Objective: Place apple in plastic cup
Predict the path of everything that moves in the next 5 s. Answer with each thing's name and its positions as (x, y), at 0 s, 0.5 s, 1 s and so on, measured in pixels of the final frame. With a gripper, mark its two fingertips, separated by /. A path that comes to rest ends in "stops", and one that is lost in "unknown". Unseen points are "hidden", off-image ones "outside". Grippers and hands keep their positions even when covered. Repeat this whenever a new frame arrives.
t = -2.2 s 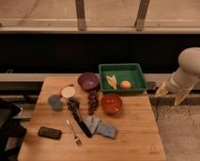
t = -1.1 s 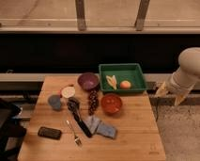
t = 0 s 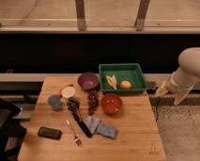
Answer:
robot's right gripper: (158, 94)/(180, 103) (148, 81)/(168, 87) (131, 75)/(149, 75) (132, 78)/(149, 78) (129, 79)/(146, 80) (125, 79)/(141, 81) (123, 79)/(138, 81) (122, 80)/(137, 81) (120, 81)/(135, 82) (122, 83)/(137, 83) (122, 84)/(136, 85)

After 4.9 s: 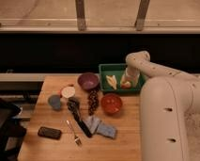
red-yellow apple: (126, 85) (125, 85) (124, 85) (125, 84) (124, 78) (115, 74) (107, 74) (103, 74) (94, 75) (77, 77) (67, 78)
robot's right gripper: (122, 84)/(136, 84) (120, 84)/(134, 86) (121, 86)/(128, 87) (126, 85)/(127, 85) (127, 77)/(129, 78) (116, 74)/(118, 74) (106, 74)/(107, 74) (106, 74)/(107, 74) (96, 75)/(98, 74) (78, 77)/(79, 76) (69, 78)/(71, 78)

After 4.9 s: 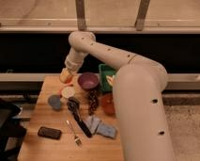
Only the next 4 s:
red-yellow apple: (67, 78) (67, 79) (60, 81) (56, 85) (55, 89) (54, 93) (54, 96) stops
robot's right gripper: (69, 78)/(70, 78) (69, 78)/(71, 78) (62, 81)/(64, 80) (58, 83)/(59, 82) (56, 88)/(57, 87) (56, 93)/(57, 92) (53, 97)/(57, 93) (50, 100)/(60, 90) (49, 100)/(59, 91)

